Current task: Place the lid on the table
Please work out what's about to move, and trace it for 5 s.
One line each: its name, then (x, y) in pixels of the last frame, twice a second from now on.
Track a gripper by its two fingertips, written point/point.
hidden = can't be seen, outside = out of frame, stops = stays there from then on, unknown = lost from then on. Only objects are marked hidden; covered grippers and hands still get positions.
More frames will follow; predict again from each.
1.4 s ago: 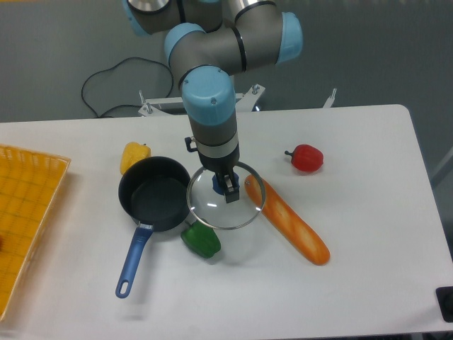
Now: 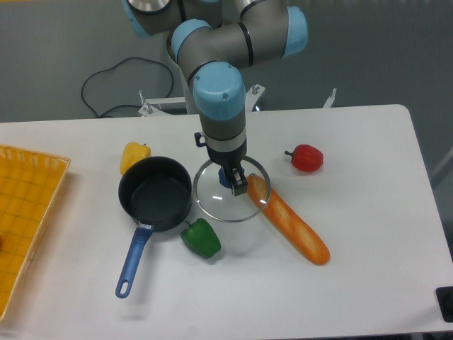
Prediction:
glass lid with blue knob: (231, 188) (232, 186) (246, 186) (282, 188) (309, 193) (321, 199) (331, 203) (339, 206) (343, 208) (345, 210) (347, 210)
gripper: (236, 190)/(227, 168) (236, 191)/(225, 169) (251, 188)/(238, 167) (291, 190)/(275, 171) (320, 196)/(301, 177) (335, 200)/(316, 183) (343, 204)/(323, 187) (353, 206)/(334, 189) (355, 208)/(335, 191) (358, 210)/(338, 193) (360, 211)/(341, 193)

